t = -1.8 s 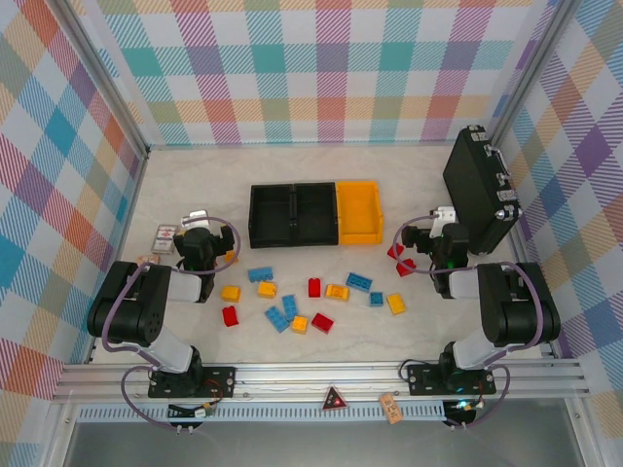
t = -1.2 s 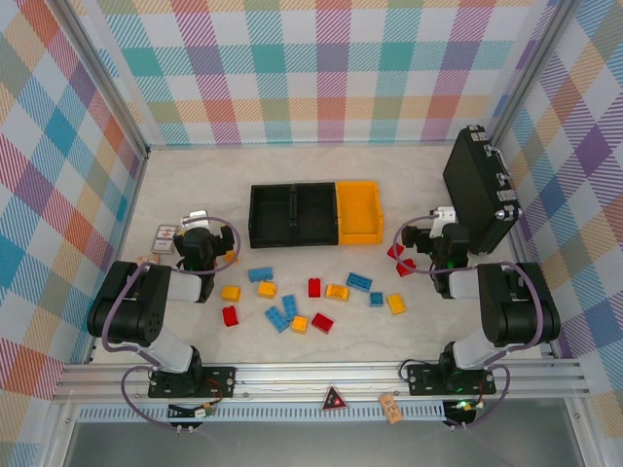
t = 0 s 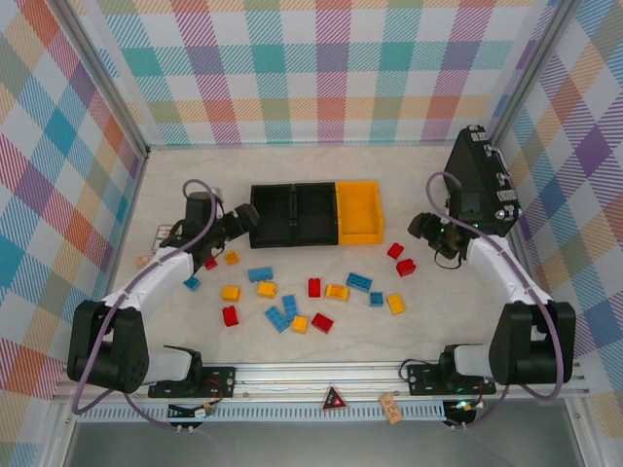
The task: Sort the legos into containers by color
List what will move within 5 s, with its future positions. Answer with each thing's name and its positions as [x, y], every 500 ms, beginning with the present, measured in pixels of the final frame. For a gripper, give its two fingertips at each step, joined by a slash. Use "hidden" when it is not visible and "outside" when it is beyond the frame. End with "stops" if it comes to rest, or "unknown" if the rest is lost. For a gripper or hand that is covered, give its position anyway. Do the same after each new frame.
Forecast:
red lego brick: [406, 267] [406, 267] [406, 267] [407, 266] [385, 234] [365, 223] [356, 221] stops
robot's left gripper: [229, 226]/[252, 214] [282, 248]/[307, 246] [287, 251]/[312, 250] [290, 249]/[316, 248] [283, 248]/[309, 243] [272, 253]/[298, 247] [267, 254]/[294, 248] [264, 254]/[291, 248] [256, 256]/[281, 248] [259, 258]/[283, 251] [267, 265]/[290, 258]
robot's right gripper: [415, 229]/[435, 243] [401, 262]/[421, 277] [398, 261]/[415, 274] [407, 261]/[416, 267] [385, 224]/[393, 228] [357, 215]/[366, 217] [354, 215]/[366, 217] [351, 214]/[367, 217] [353, 227]/[369, 230] [351, 251]/[371, 252] [347, 277]/[368, 274]

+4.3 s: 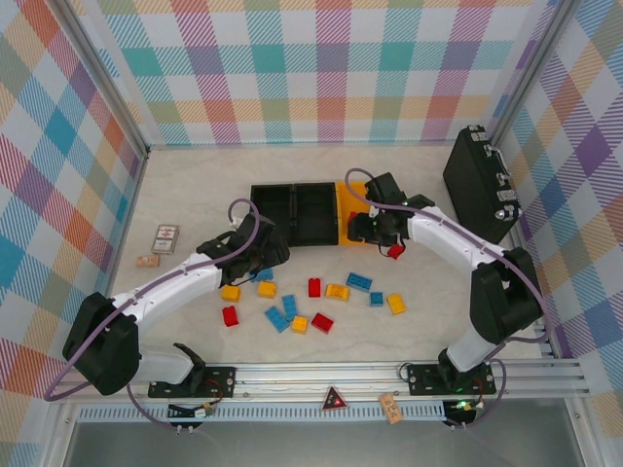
long blue lego brick: [359, 282] [359, 282] [359, 282] [360, 281] [361, 279] [357, 268] [335, 231] [323, 223] [319, 222] stops
robot's left gripper: [255, 257]/[280, 249] [265, 263]/[289, 256] [266, 267]/[290, 260] [266, 268]/[289, 261] [266, 268]/[290, 261] [266, 268]/[290, 261] [258, 262]/[279, 251] [254, 259]/[273, 247] [252, 261]/[271, 249] [234, 267]/[255, 254] [220, 266]/[241, 255]
robot's right gripper: [353, 236]/[370, 238] [349, 273]/[370, 272] [350, 283]/[371, 278] [352, 276]/[371, 271] [354, 278]/[370, 274] [354, 268]/[363, 266] [330, 229]/[339, 228] [315, 222]/[324, 221] [311, 220]/[325, 219] [313, 217]/[328, 216] [304, 249]/[318, 247]

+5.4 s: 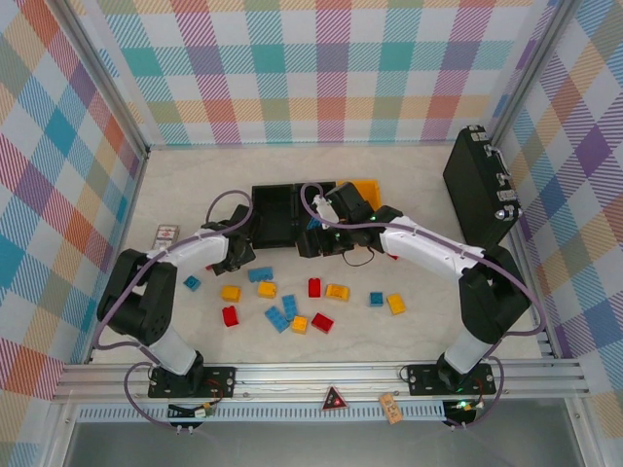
robot's left gripper: [220, 264]/[239, 255] [225, 256]/[235, 252] [225, 250]/[234, 246] [254, 227]/[263, 224] [266, 230]/[275, 228] [263, 228]/[280, 225] [262, 222]/[280, 218] [282, 239]/[299, 236] [300, 246]/[317, 245] stops
robot's right gripper: [299, 250]/[313, 248] [300, 252]/[313, 250] [301, 250]/[314, 248] [309, 253]/[323, 251] [313, 254]/[327, 253] [314, 253]/[330, 251] [318, 250]/[336, 248] [357, 248]/[380, 252] [383, 252]/[408, 260] [383, 254]/[406, 262] [392, 252]/[401, 255]

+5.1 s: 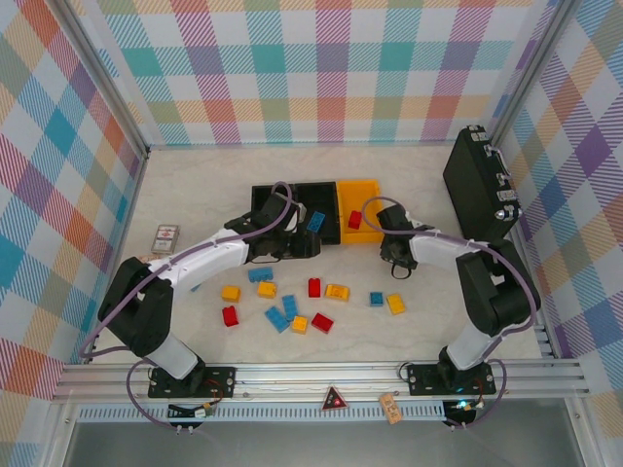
robot's left gripper: [301, 249]/[317, 248] [303, 249]/[319, 248] [304, 251]/[320, 249] [303, 253]/[319, 251] [302, 255]/[318, 254] [300, 251]/[316, 250] [296, 255]/[312, 253] [291, 263]/[307, 262] [289, 268]/[306, 266] stops
robot's right gripper: [392, 253]/[401, 256] [394, 247]/[403, 250] [375, 234]/[384, 236] [364, 227]/[374, 229] [363, 225]/[376, 227] [359, 223]/[375, 225] [362, 233]/[379, 235] [364, 266]/[382, 268] [365, 295]/[383, 296] [366, 299]/[379, 300] [363, 291]/[373, 291]

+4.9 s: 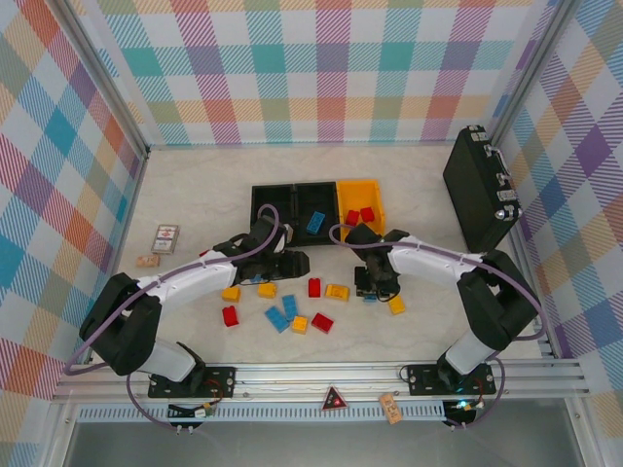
small blue lego brick: [370, 295] [359, 269] [329, 232] [324, 222] [326, 226] [328, 229] [328, 230] [328, 230] hidden hidden hidden
robot's left gripper: [290, 270]/[306, 267] [287, 267]/[303, 265] [275, 263]/[292, 259] [270, 265]/[287, 261] [268, 265]/[285, 261] [262, 267]/[280, 262] [247, 275]/[265, 269] [216, 274]/[236, 264] [198, 269]/[217, 258] [204, 263]/[213, 258] [226, 251]/[235, 248]
robot's right gripper: [365, 294]/[374, 295] [353, 267]/[362, 267] [324, 234]/[333, 233] [321, 219]/[330, 217] [320, 219]/[333, 217] [320, 217]/[335, 215] [327, 227]/[343, 225] [332, 246]/[348, 245] [324, 253]/[340, 251] stops

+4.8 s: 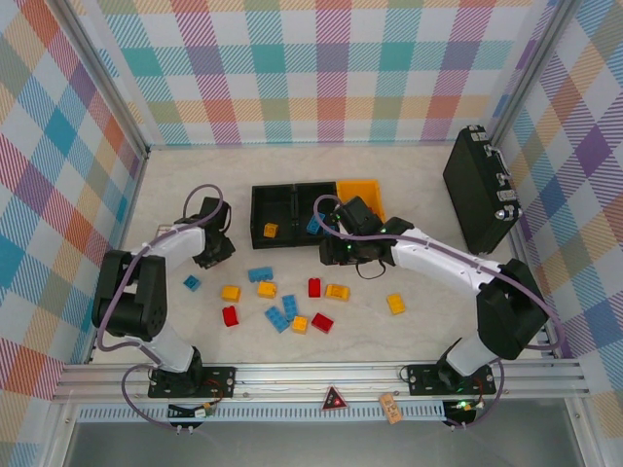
robot's left gripper: [212, 260]/[220, 255] [259, 241]/[268, 239] [320, 233]/[329, 233] [352, 223]/[360, 223] [360, 221]/[374, 221] [354, 222]/[370, 222] [337, 245]/[353, 246] [320, 260]/[336, 261] [311, 261]/[327, 260] [278, 255]/[294, 251] [238, 265]/[254, 257]
robot's right gripper: [324, 256]/[340, 255] [340, 251]/[357, 251] [376, 250]/[395, 254] [389, 259]/[408, 265] [391, 260]/[410, 267] [392, 263]/[411, 271] [391, 284]/[411, 292] [381, 304]/[399, 309] [382, 296]/[392, 298] [359, 261]/[368, 262] [305, 239]/[314, 238]

